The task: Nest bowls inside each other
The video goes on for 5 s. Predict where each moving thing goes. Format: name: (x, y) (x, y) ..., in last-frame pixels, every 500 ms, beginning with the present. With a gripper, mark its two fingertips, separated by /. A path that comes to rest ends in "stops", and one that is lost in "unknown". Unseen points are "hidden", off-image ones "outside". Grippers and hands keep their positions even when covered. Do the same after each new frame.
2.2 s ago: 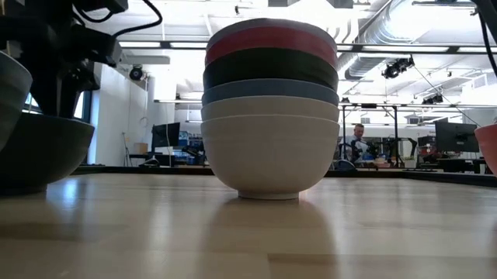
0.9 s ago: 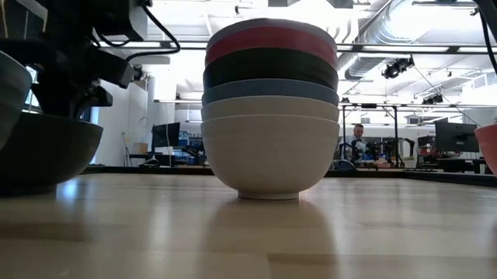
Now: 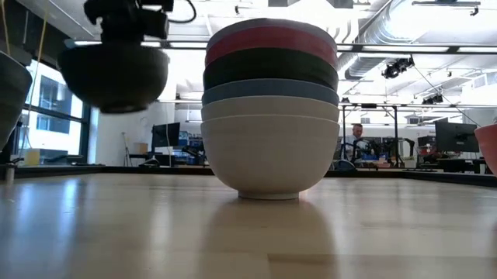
dark green bowl: (113, 78) (141, 27) (196, 11) (216, 11) (232, 2) (246, 4) (260, 9) (267, 16) (255, 46) (246, 52) (244, 46)
cream bowl: (270, 157) (270, 157) (270, 157) (270, 157) (270, 157) (270, 157) (270, 157) (270, 157) (258, 157) (247, 157) (246, 157)
cream bowl: (270, 138) (270, 138) (270, 138) (270, 138) (270, 138) (270, 138) (270, 138) (270, 138) (258, 139) (248, 139) (246, 139)
blue bowl: (270, 122) (270, 122) (270, 122) (270, 122) (270, 122) (270, 122) (270, 122) (270, 122) (258, 123) (248, 123) (246, 123)
black bowl: (271, 95) (271, 95) (271, 95) (271, 95) (271, 95) (271, 95) (271, 95) (271, 95) (258, 96) (248, 97) (247, 96)
crimson bowl: (271, 75) (271, 75) (271, 75) (271, 75) (271, 75) (271, 75) (271, 75) (271, 75) (258, 77) (248, 78) (247, 77)
lavender gray bowl: (271, 66) (271, 66) (271, 66) (271, 66) (271, 66) (271, 66) (271, 66) (271, 66) (257, 62) (248, 62) (246, 62)
robot's left gripper: (133, 73)/(133, 73) (158, 38)/(158, 38) (213, 19)/(213, 19) (232, 26)/(232, 26) (249, 5)/(249, 5) (265, 8)/(265, 8) (279, 24)/(279, 24) (279, 30)/(279, 30) (264, 66)/(264, 66) (260, 66)/(260, 66) (259, 62)/(259, 62)

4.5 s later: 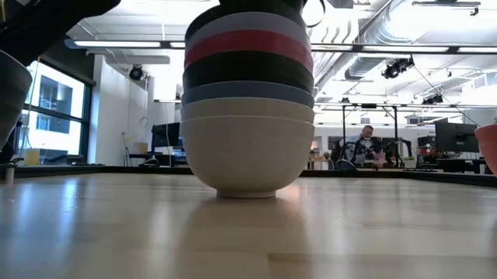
robot's left gripper: (260, 66)/(260, 66) (259, 62)/(259, 62) (260, 61)/(260, 61) (259, 69)/(259, 69) (261, 75)/(260, 70) (254, 24)/(250, 14) outside outside outside outside outside

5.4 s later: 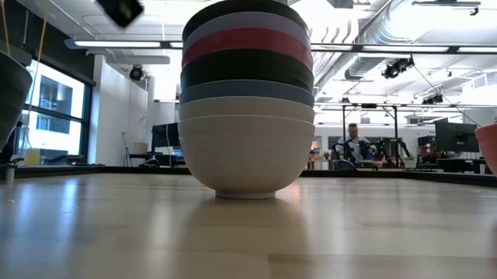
dark gray-green bowl: (0, 120) (0, 120) (0, 120) (0, 120) (0, 120) (0, 120) (0, 116) (0, 108) (0, 78) (61, 27) (126, 0)
robot's left gripper: outside (107, 28)/(90, 6) (63, 14)/outside (12, 60)/outside outside outside outside outside (50, 91)/(50, 90) (108, 50)/(108, 50) (156, 11)/(156, 11)
robot's right gripper: outside outside outside outside outside outside outside outside outside (352, 6)/(345, 12) (349, 7)/(342, 13)

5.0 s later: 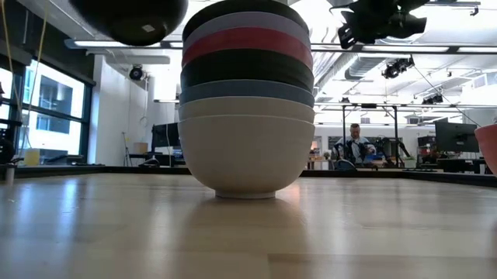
dark gray-green bowl: (126, 0) (190, 0) (217, 0) (228, 3) (235, 2) (241, 3) (241, 11) (248, 23) (247, 34) stops
robot's left gripper: (156, 11)/(156, 11) outside (227, 13)/(227, 13) (240, 24)/(240, 24) (253, 16)/(253, 16) (261, 25)/(261, 25) (263, 30)/(263, 30) (268, 52)/(268, 52) (265, 67)/(265, 67) (267, 72)/(263, 62) (266, 47)/(257, 29)
robot's right gripper: (349, 7)/(342, 13) (349, 7)/(342, 14) (349, 8)/(342, 14) (349, 8)/(342, 14) (348, 6)/(342, 12) (349, 8)/(342, 14) (348, 18)/(342, 24) stops

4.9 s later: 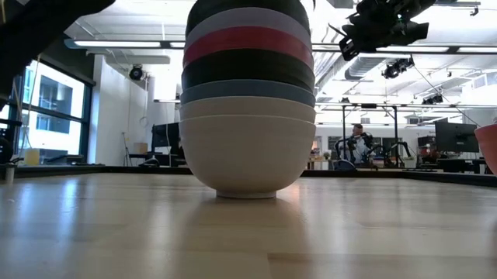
robot's left gripper: (266, 57)/(259, 39) outside outside outside outside outside outside outside stops
robot's right gripper: (350, 21)/(343, 28) (349, 28)/(343, 35) (338, 81)/(337, 85) (399, 97)/(400, 101) (423, 88)/(423, 92) outside (489, 121)/(483, 124) (494, 119)/(486, 122) outside outside outside

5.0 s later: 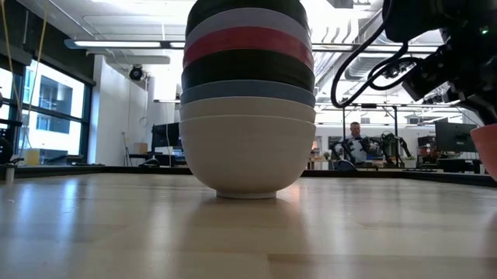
coral red bowl: (495, 159) (495, 160) (495, 142) (493, 106) (416, 42) (329, 0) (283, 1) (282, 2) (281, 3) (285, 8) (289, 13)
robot's right gripper: outside outside outside outside (435, 51)/(435, 51) (336, 2)/(336, 2) (295, 32)/(295, 32) (291, 35)/(291, 35) (293, 32)/(293, 32) (300, 25)/(300, 25) (298, 27)/(298, 27)

